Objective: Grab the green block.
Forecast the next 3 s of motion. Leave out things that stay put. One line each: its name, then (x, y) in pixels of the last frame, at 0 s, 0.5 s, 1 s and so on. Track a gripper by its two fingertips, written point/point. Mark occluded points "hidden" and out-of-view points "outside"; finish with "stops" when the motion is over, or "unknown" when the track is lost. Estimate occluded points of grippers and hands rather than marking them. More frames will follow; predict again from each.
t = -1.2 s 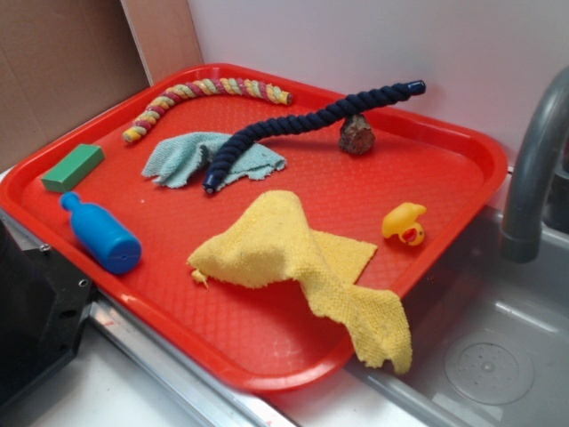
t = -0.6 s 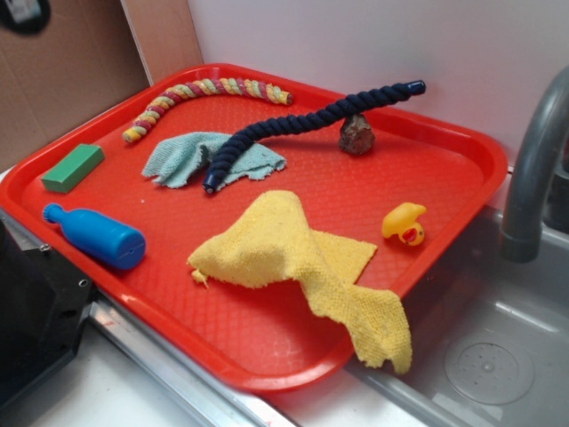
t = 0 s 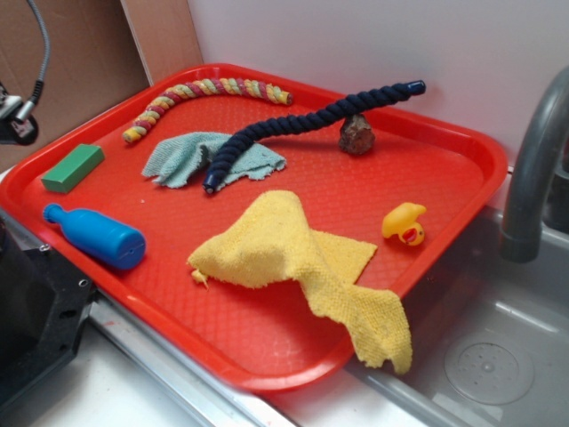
green block: (73, 167) (73, 167) (73, 167) (73, 167) (76, 168) (88, 167) (92, 136)
robot's right gripper: outside/(28, 140) (39, 156)/(85, 161) (74, 156)/(123, 167) (40, 151)/(85, 164) (47, 166)/(90, 179) (64, 176)/(104, 189) (87, 151)/(121, 164)

